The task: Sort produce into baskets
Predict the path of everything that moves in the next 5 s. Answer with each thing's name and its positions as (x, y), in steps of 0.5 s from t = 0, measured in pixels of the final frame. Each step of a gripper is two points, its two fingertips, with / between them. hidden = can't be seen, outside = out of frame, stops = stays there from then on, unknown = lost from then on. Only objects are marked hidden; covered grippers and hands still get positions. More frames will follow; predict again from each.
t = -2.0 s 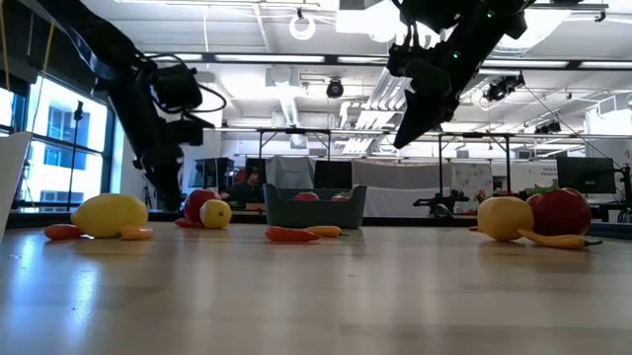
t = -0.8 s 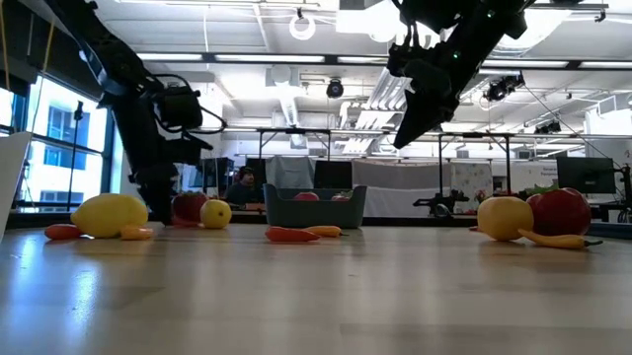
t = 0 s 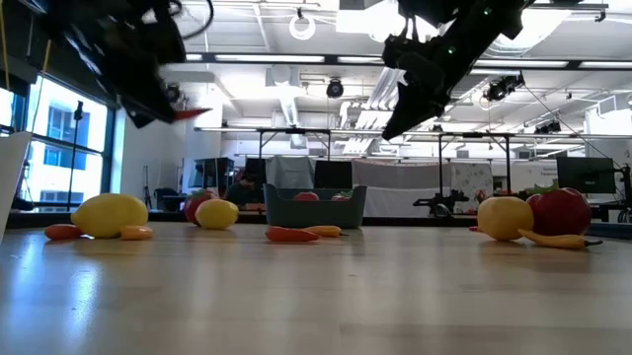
red chili pepper: (186, 114) (67, 77) hidden hidden hidden hidden hidden hidden hidden hidden hidden
yellow lemon: (110, 215) (110, 215) (110, 215) (110, 215) (110, 215) (110, 215) (110, 215) (119, 209) (129, 203) (192, 151) (240, 108)
robot's left gripper: (171, 118)/(171, 118) (28, 82)/(27, 82) outside outside outside (98, 117)/(98, 117) (109, 169)/(108, 161) (103, 204)/(105, 204) (106, 211)/(101, 212) (189, 156)/(183, 143) (241, 115)/(231, 94)
robot's right gripper: (385, 139)/(385, 139) (382, 136)/(382, 136) (382, 135)/(382, 135) (382, 135)/(382, 135) (379, 133)/(379, 133) (370, 125)/(370, 125) (369, 124)/(369, 124) (370, 124)/(370, 124) (373, 128)/(373, 128) (357, 108)/(358, 112) (305, 72)/(305, 87)

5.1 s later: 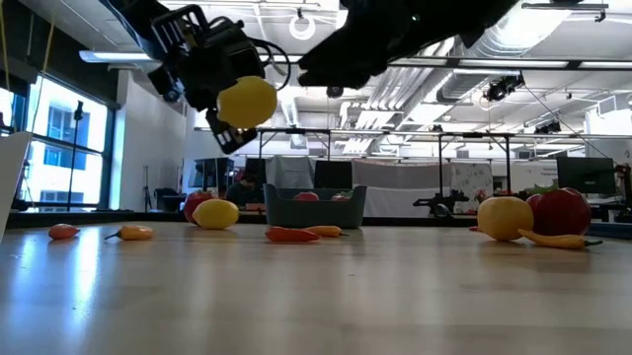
yellow lemon: (247, 103) (276, 82) (298, 73) (362, 73) (516, 71) hidden hidden hidden hidden hidden hidden
robot's left gripper: (246, 114)/(236, 92) (280, 96)/(268, 74) (301, 84)/(289, 63) (319, 109)/(298, 77) (327, 122)/(309, 99) (319, 133)/(303, 111) (318, 134)/(302, 112) (320, 141)/(307, 125) (308, 123)/(302, 116) (284, 101)/(281, 98) (276, 103)/(274, 101)
robot's right gripper: (300, 67)/(298, 82) (300, 58)/(290, 76) (306, 64)/(296, 80) (339, 51)/(332, 69) (514, 60)/(510, 88) outside outside outside outside (525, 160)/(533, 161) (497, 207)/(514, 205)

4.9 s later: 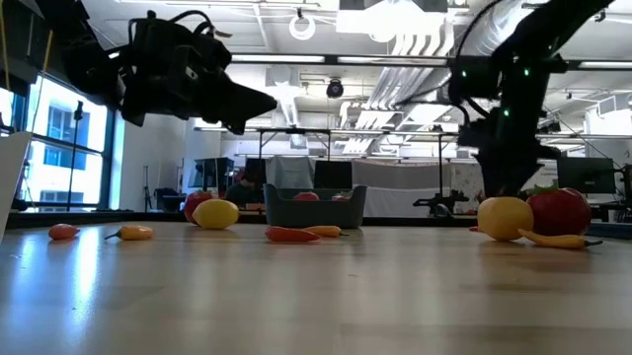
orange chili pepper: hidden hidden (484, 225) (381, 130) (351, 63) (351, 60) (351, 57) (347, 54) (292, 40) (80, 38) hidden
robot's left gripper: (276, 104)/(274, 101) (277, 104)/(275, 102) (277, 118)/(277, 115) (260, 91)/(259, 87) (313, 53)/(312, 43) (345, 51)/(345, 41) (349, 38)/(349, 35) (348, 35)/(348, 35) (314, 20)/(314, 20) (124, 2)/(124, 2) outside
robot's right gripper: (492, 202)/(506, 202) (494, 226)/(507, 226) (487, 225)/(487, 225) (378, 132)/(378, 132) (350, 72)/(350, 73) (349, 63)/(349, 64) (349, 64)/(349, 64) (349, 67)/(350, 72) (349, 85)/(353, 101) (351, 101)/(356, 114) (351, 111)/(358, 121)

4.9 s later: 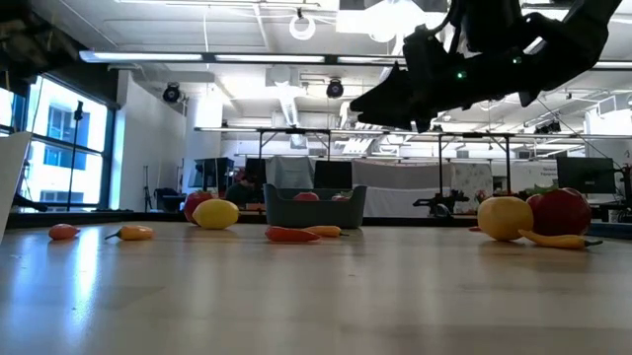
red tomato: (202, 208) (202, 208) (202, 208) (202, 208) (202, 208) (202, 208) (202, 208) (202, 208) (228, 208) stops
robot's left gripper: outside outside (57, 46)/(46, 35) (173, 119)/(173, 119) (218, 165)/(217, 164) (222, 171)/(218, 174) (207, 165)/(212, 168) (201, 189)/(201, 193) (199, 193)/(198, 196) (213, 186)/(213, 186) (218, 187)/(220, 188)
robot's right gripper: (351, 110)/(358, 120) (354, 123)/(361, 132) (344, 124)/(353, 135) (325, 140)/(335, 147) (332, 153)/(344, 162) (341, 168)/(354, 175) (343, 171)/(356, 176) (343, 171)/(356, 176) (343, 171)/(356, 177) (340, 167)/(353, 174) (337, 162)/(349, 170)

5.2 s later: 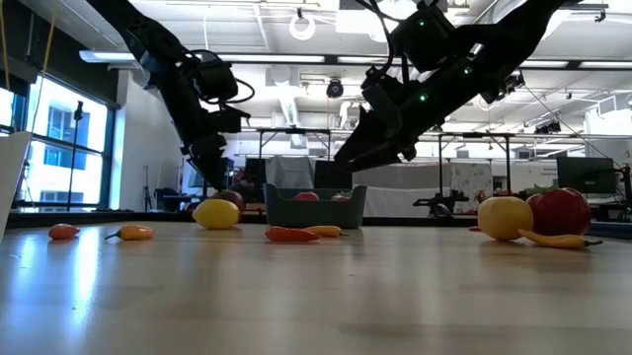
red tomato: (227, 207) (229, 207) (243, 208) (249, 209) stops
robot's left gripper: (218, 187)/(220, 188) (216, 188)/(218, 189) (211, 198)/(214, 201) (228, 192)/(228, 192) (241, 182)/(243, 185) (241, 181)/(243, 183) (250, 156)/(250, 156) (232, 117)/(232, 117) (214, 125)/(214, 125) (209, 122)/(209, 122) (201, 122)/(201, 122)
robot's right gripper: (337, 162)/(349, 170) (337, 162)/(349, 170) (337, 162)/(349, 170) (337, 162)/(348, 169) (337, 162)/(348, 169) (337, 162)/(348, 169) (327, 147)/(338, 154) (287, 131)/(287, 132) (245, 154)/(257, 153) (230, 180)/(248, 172) (232, 185)/(252, 182)

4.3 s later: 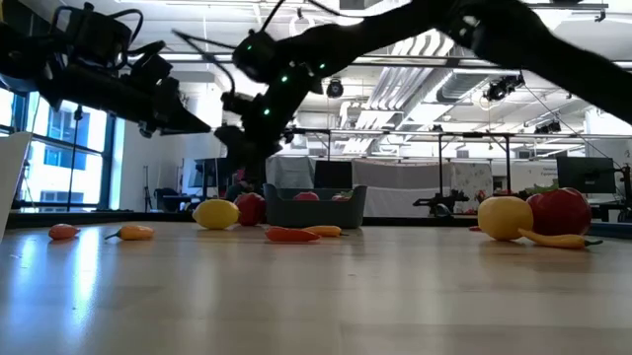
red tomato: (250, 209) (250, 209) (251, 209) (251, 209) (247, 202) (246, 188) (272, 171) (308, 174) (306, 185) (300, 191) (300, 190)
dark green basket: (315, 208) (319, 208) (322, 208) (326, 208) stops
robot's right gripper: (231, 175)/(248, 168) (235, 178)/(256, 174) (236, 193)/(255, 190) (243, 197)/(253, 195) (248, 192)/(248, 192) (241, 172)/(241, 172) (280, 139)/(280, 139) (301, 158)/(301, 158) (299, 172)/(299, 172) (288, 169)/(292, 167) (283, 162)/(284, 162)

